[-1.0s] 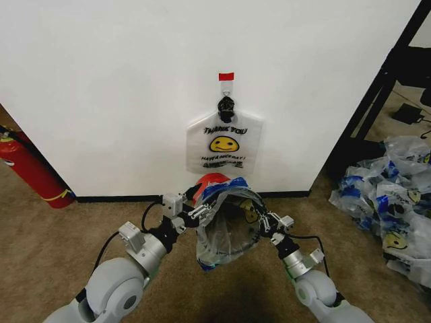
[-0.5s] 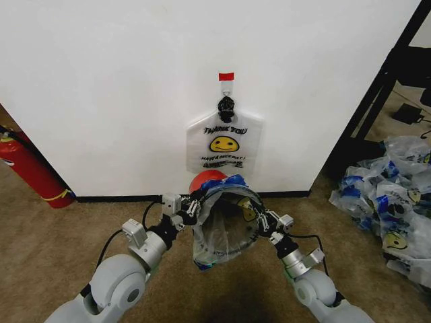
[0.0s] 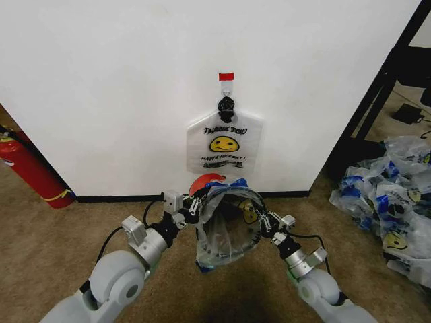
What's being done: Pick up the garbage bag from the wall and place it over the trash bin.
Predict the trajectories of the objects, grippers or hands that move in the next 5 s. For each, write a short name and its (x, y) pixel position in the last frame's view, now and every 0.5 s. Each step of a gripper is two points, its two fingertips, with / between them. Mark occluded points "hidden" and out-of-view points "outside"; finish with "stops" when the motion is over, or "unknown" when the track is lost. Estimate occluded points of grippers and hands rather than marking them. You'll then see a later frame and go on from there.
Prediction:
clear plastic bag with smiley print and blue edge: (228, 223) (230, 224) (232, 225) (234, 227) (236, 229) (237, 227) (241, 214) (243, 200) (243, 196) (240, 199) (239, 203)
red trash bin with black rim: (226, 218) (227, 219) (228, 220) (228, 221) (229, 222) (230, 221) (238, 210) (244, 197) (243, 194) (239, 198) (237, 202)
robot's left gripper: (208, 188)/(208, 188) (219, 192)/(219, 192) (218, 189)/(218, 189) (215, 183)/(215, 183) (213, 179)/(217, 184) (200, 175)/(214, 190) (184, 169)/(203, 186) (167, 209)/(193, 216) (177, 205)/(203, 213) (174, 200)/(200, 208) (177, 198)/(202, 207)
robot's right gripper: (254, 200)/(254, 200) (259, 202)/(259, 202) (260, 203)/(260, 203) (258, 207)/(258, 207) (258, 209)/(258, 209) (260, 211)/(259, 211) (267, 199)/(267, 199) (273, 200)/(273, 200) (273, 200)/(273, 200) (268, 201)/(268, 201) (266, 206)/(265, 206)

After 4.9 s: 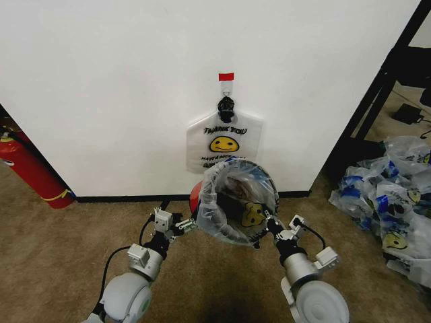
clear plastic bag with smiley print and blue edge: (237, 203) (246, 205) (249, 201) (250, 199) (246, 202) (240, 208) (233, 219) (225, 233) (220, 239) stops
red trash bin with black rim: (236, 201) (244, 203) (249, 199) (251, 197) (246, 201) (240, 207) (235, 218) (228, 232) (223, 240) stops
robot's left gripper: (174, 198)/(199, 206) (197, 204)/(219, 224) (184, 195)/(206, 212) (192, 208)/(212, 233) (188, 203)/(208, 223) (179, 204)/(199, 221) (145, 210)/(167, 219) (130, 217)/(155, 220) (135, 219)/(159, 223) (135, 219)/(160, 223) (141, 203)/(167, 206)
robot's right gripper: (264, 206)/(264, 206) (271, 208)/(271, 208) (273, 207)/(273, 207) (278, 203)/(278, 203) (275, 206)/(275, 205) (266, 212)/(266, 212) (263, 218)/(263, 218) (253, 235)/(253, 235) (251, 235)/(247, 233) (259, 243)/(244, 238) (268, 195)/(245, 200)

